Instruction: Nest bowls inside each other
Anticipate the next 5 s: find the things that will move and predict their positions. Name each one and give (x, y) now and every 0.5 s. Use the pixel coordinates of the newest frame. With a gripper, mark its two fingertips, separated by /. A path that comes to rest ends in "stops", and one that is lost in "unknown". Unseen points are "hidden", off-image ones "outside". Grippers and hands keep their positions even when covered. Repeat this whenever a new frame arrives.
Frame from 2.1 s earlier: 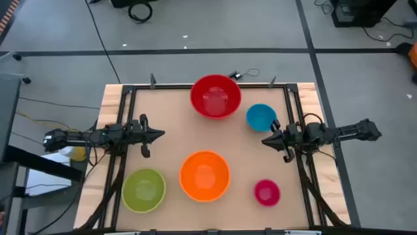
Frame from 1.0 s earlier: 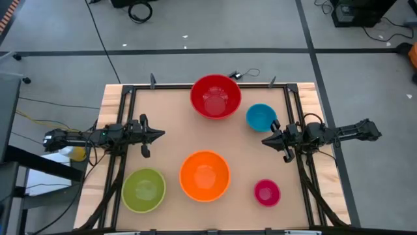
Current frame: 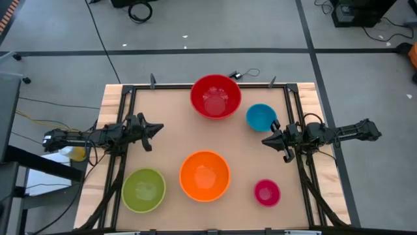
orange bowl: (205, 176) (205, 176) (205, 176) (205, 176) (204, 177) (203, 180) (200, 167) (192, 137) (207, 100) (215, 97) (214, 99)
robot's left gripper: (163, 125)/(163, 126) (160, 118)/(160, 118) (167, 123)/(167, 123) (175, 130)/(176, 132) (169, 131)/(171, 137) (168, 132)/(170, 138) (168, 126)/(170, 132) (166, 121)/(170, 126) (165, 120)/(170, 124) (166, 123)/(171, 127) (163, 141)/(167, 145)
robot's right gripper: (262, 142)/(262, 141) (266, 113)/(266, 113) (253, 129)/(253, 128) (237, 140)/(238, 139) (222, 155)/(228, 150) (218, 168)/(225, 160) (217, 166)/(218, 166) (204, 128)/(205, 128) (223, 85)/(223, 85) (231, 93)/(232, 93) (223, 90)/(230, 88)

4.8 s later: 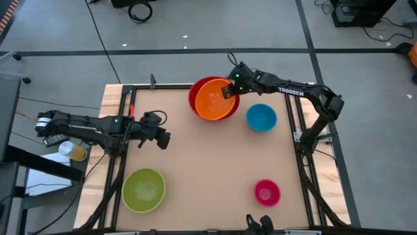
green bowl: (143, 190) (143, 190) (143, 190) (143, 190) (145, 188) (145, 187) (146, 186) (148, 184) (149, 182) (149, 182) (155, 182)
robot's left gripper: (166, 130)/(170, 134) (151, 155)/(154, 159) (148, 157)/(152, 162) (148, 162)/(150, 167) (149, 169)/(150, 176) (154, 172)/(154, 178) (145, 173)/(146, 178) (151, 171)/(151, 171) (153, 151)/(153, 151) (147, 160)/(150, 168) (152, 168)/(152, 169)
robot's right gripper: (227, 90)/(231, 88) (222, 91)/(229, 88) (222, 89)/(228, 87) (212, 78)/(218, 73) (200, 91)/(204, 86) (197, 98)/(201, 93) (197, 98)/(201, 92) (196, 101)/(199, 96) (187, 133)/(189, 127) (175, 157)/(179, 148) (176, 166)/(183, 159)

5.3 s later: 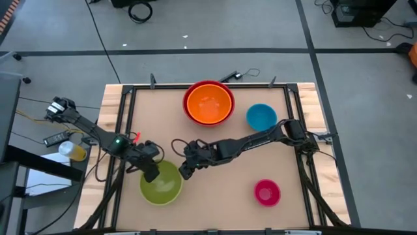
green bowl: (161, 182) (160, 180) (162, 173) (166, 163) (173, 154) (187, 124) (201, 96) (207, 106) stops
blue bowl: (261, 117) (261, 117) (261, 117) (261, 117) (261, 117) (261, 117) (261, 117) (261, 117) (261, 117) (260, 118) (250, 117)
robot's left gripper: (158, 167)/(158, 167) (154, 163)/(154, 164) (159, 155)/(159, 156) (164, 145)/(164, 145) (169, 141)/(170, 142) (171, 122)/(175, 129) (167, 114)/(172, 121) (167, 114)/(173, 120) (164, 117)/(170, 123) stops
robot's right gripper: (181, 168)/(188, 162) (183, 162)/(190, 156) (180, 162)/(186, 156) (182, 154)/(184, 152) (184, 152)/(187, 149) (193, 117)/(194, 117) (220, 86)/(221, 86) (216, 97)/(220, 94) (252, 92)/(259, 88) (267, 111)/(273, 108) (259, 117)/(259, 116)

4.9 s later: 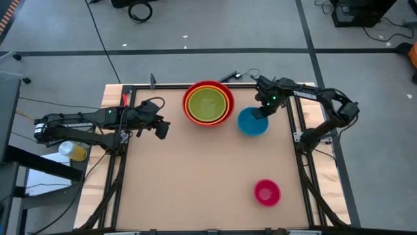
blue bowl: (253, 121) (237, 99) (221, 101) (206, 104) (209, 103) stops
pink bowl: (267, 193) (267, 193) (267, 193) (267, 193) (267, 193) (267, 193) (267, 193) (267, 193) (267, 193) (267, 193) (242, 185)
robot's left gripper: (163, 117)/(170, 123) (163, 125)/(168, 130) (163, 124)/(168, 129) (161, 130)/(166, 134) (158, 128)/(163, 132) (157, 120)/(161, 126) (166, 116)/(170, 123) (185, 123)/(188, 129) (193, 127)/(195, 133) (193, 126)/(194, 132) (175, 115)/(177, 122)
robot's right gripper: (262, 118)/(263, 117) (247, 97)/(247, 97) (219, 94)/(219, 93) (215, 97)/(217, 96) (218, 92)/(223, 90) (235, 107)/(240, 104) (249, 145)/(254, 140) (269, 168)/(275, 163) (272, 182)/(277, 177) (269, 184)/(274, 181) (253, 181)/(253, 181)

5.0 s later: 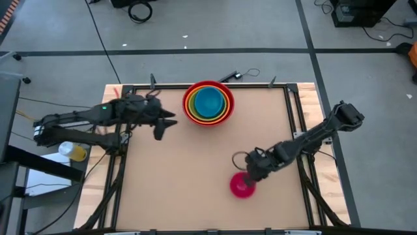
pink bowl: (242, 185) (220, 138) (218, 139) (219, 138) (218, 138) (208, 141) (206, 141) (203, 141) (194, 135) (204, 106) (206, 102)
robot's left gripper: (175, 115)/(177, 122) (150, 109)/(152, 115) (145, 111)/(147, 117) (143, 107)/(146, 113) (142, 105)/(145, 111) (140, 102)/(144, 107) (142, 104)/(146, 108) (147, 106)/(152, 111) (151, 107)/(156, 112) (153, 109)/(157, 114) (159, 108)/(164, 113)
robot's right gripper: (253, 181)/(253, 181) (212, 145)/(212, 145) (191, 121)/(191, 121) (221, 131)/(226, 128) (220, 139)/(226, 137) (205, 127)/(206, 127) (219, 137)/(223, 134) (213, 140)/(219, 138) (195, 124)/(196, 124) (213, 95)/(214, 94) (211, 97)/(218, 94)

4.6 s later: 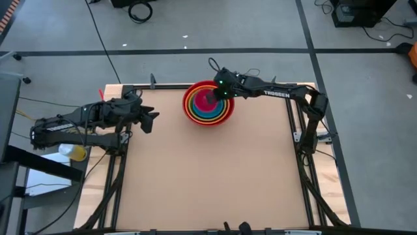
robot's left gripper: (154, 109)/(159, 113) (161, 109)/(165, 114) (167, 96)/(169, 103) (176, 110)/(176, 110) (168, 129)/(168, 129) (163, 134)/(163, 134) (165, 135)/(165, 135) (164, 137)/(164, 137) (165, 141)/(164, 141) stops
robot's right gripper: (212, 95)/(214, 94) (212, 99)/(220, 96) (218, 106)/(220, 100) (248, 123)/(247, 122) (252, 138)/(252, 138) (264, 138)/(264, 137) (259, 141)/(259, 141) (258, 144)/(258, 144) stops

